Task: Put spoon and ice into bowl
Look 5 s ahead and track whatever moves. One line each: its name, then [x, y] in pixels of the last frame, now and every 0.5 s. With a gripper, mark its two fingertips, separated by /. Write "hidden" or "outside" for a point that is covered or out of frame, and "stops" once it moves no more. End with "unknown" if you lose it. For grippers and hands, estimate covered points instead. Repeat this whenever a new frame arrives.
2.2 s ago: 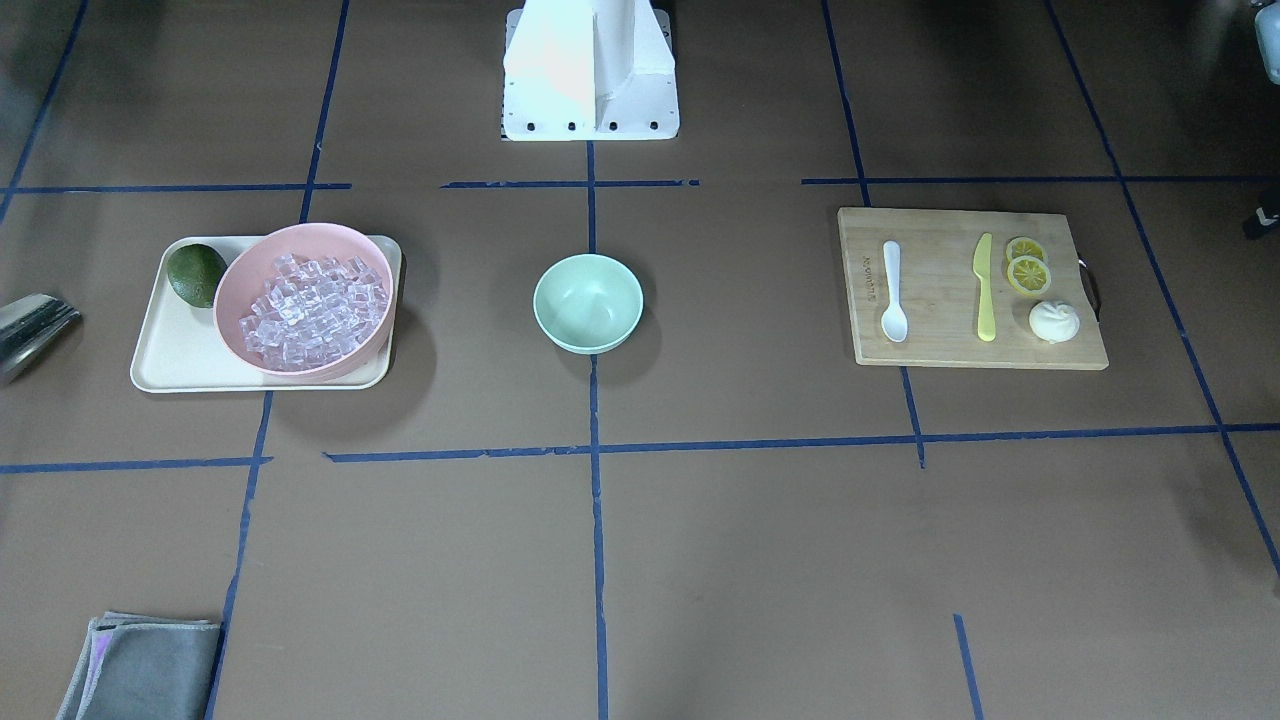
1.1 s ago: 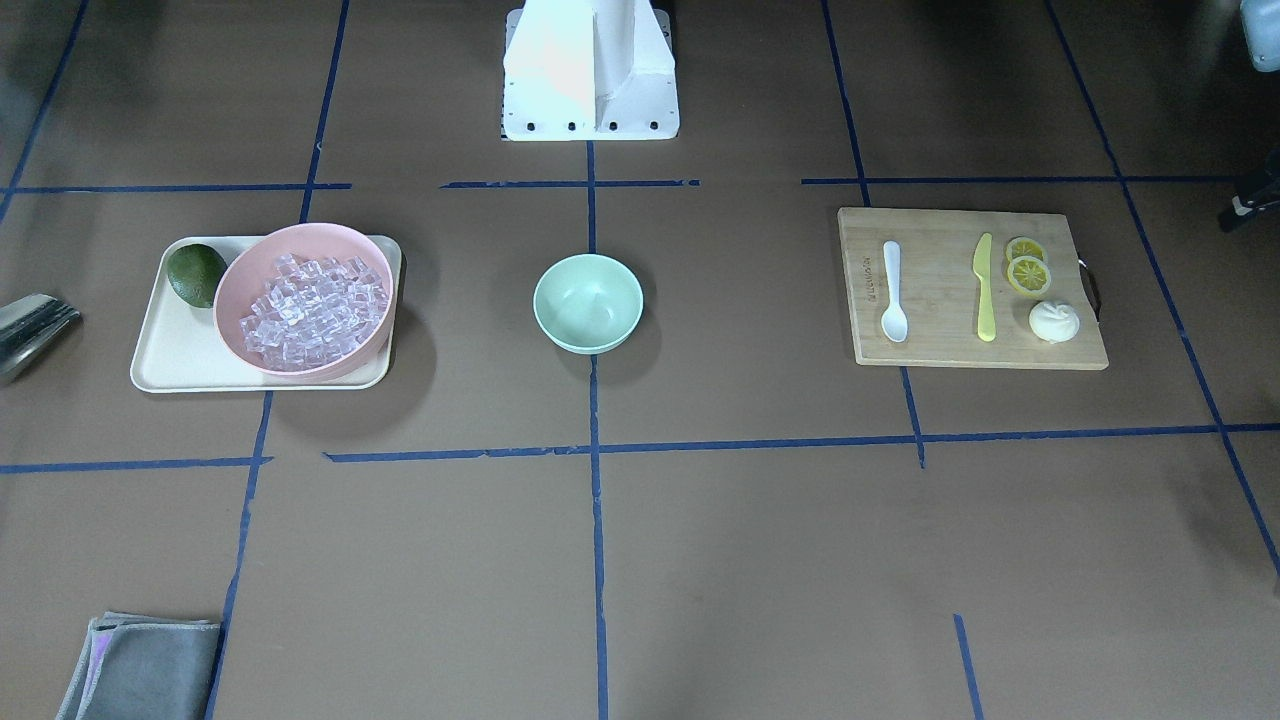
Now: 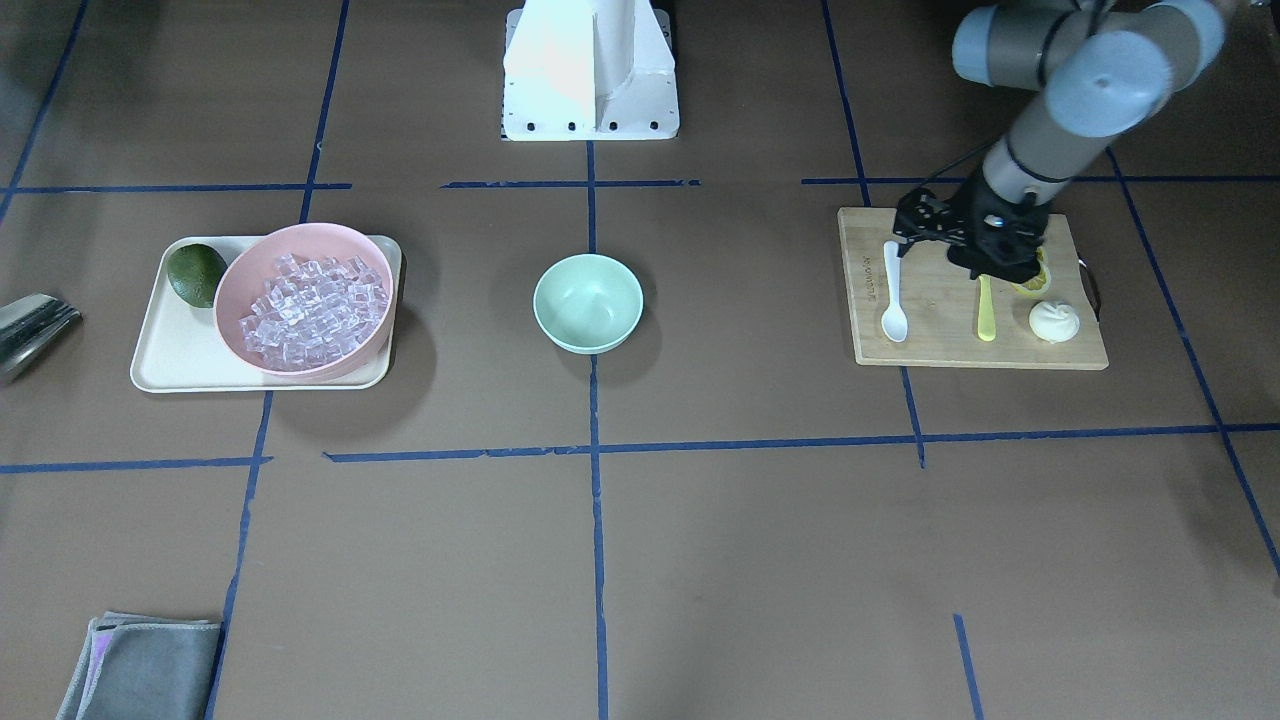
white plastic spoon: [894, 292] [894, 292] [894, 292] [894, 292] [891, 292] [863, 290] [834, 289] [792, 288] [718, 286] [643, 285] [604, 285]
robot's left gripper: [946, 273]/[882, 252] [919, 282]/[862, 265] [910, 285]/[867, 273] [909, 287]/[869, 275] [906, 286]/[876, 277] [898, 284]/[886, 280] [870, 275]/[857, 271] [757, 266]/[743, 262] [666, 266]/[653, 261] [627, 266]/[613, 262] [610, 266]/[596, 262]

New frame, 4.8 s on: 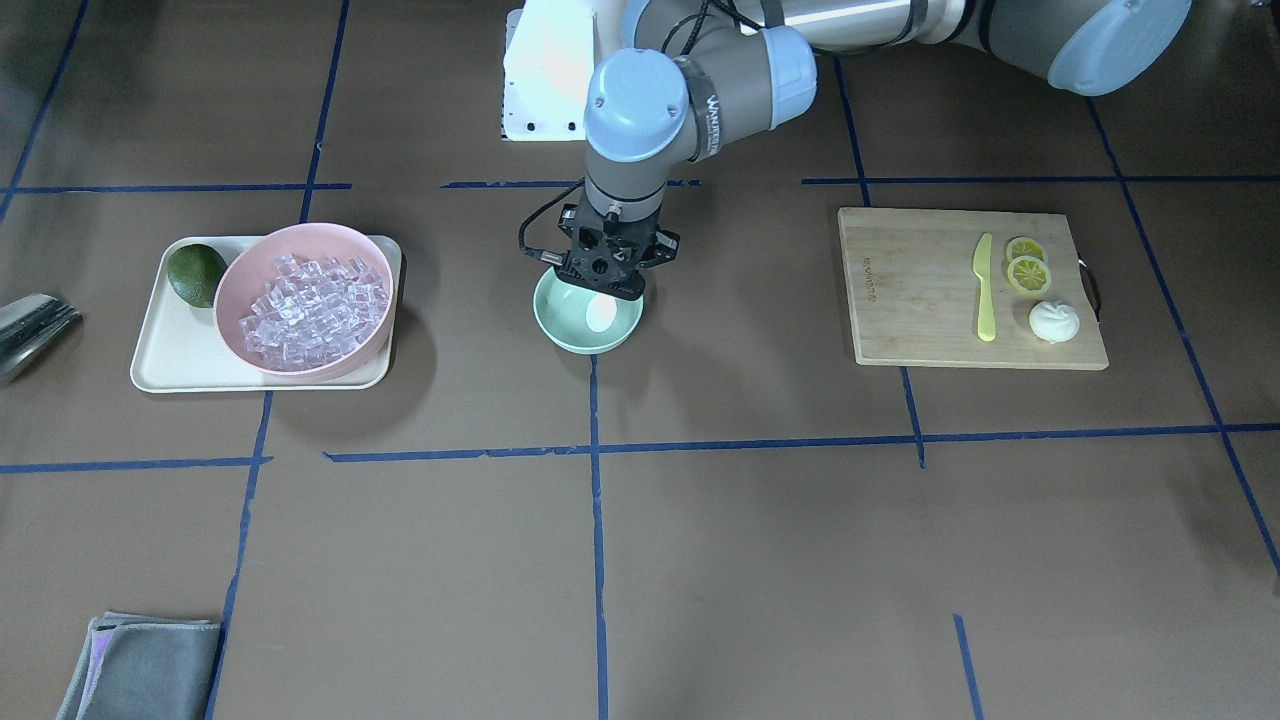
clear ice cube: [296, 314] [296, 314] [296, 314] [296, 314] [296, 314] [296, 314] [296, 314] [296, 314] [296, 314] [330, 299] [432, 253]
robot's left gripper: [613, 267]/[599, 263] [609, 264]/[595, 259] [628, 270]/[572, 253] [687, 265]/[622, 245] [822, 254]/[756, 236] [871, 246]/[803, 229] [877, 243]/[807, 227] [877, 242]/[807, 226] [876, 242]/[806, 226] [885, 239]/[815, 224] [947, 221]/[875, 211]
robot's right gripper: outside outside outside outside [121, 276]/[59, 276] [244, 307]/[193, 284] [303, 321]/[255, 288] [315, 323]/[269, 292] [313, 326]/[272, 298] [306, 312]/[292, 303] [422, 262]/[407, 255]

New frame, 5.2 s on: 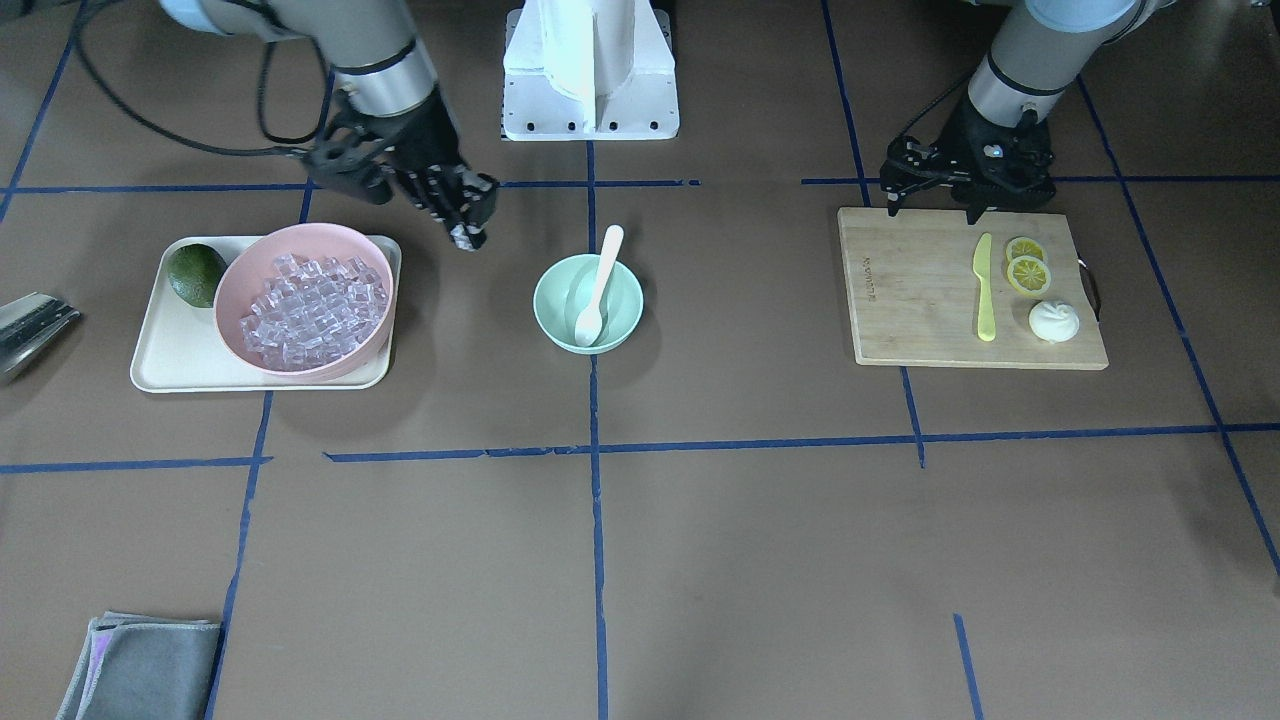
clear ice cube: [466, 238] [524, 248] [569, 275] [582, 328] stops
robot's left gripper: [967, 220]/[895, 212] [977, 219]/[905, 213] [976, 217]/[904, 211] [981, 212]/[908, 205] [1038, 201]/[962, 194] [1163, 208]/[1082, 196] [1250, 220]/[1169, 203] stops
robot's right gripper: [484, 247]/[468, 242] [573, 257]/[556, 251] [593, 277]/[569, 268] [581, 268]/[522, 246] [336, 233]/[268, 214] [44, 216]/outside outside outside outside outside outside

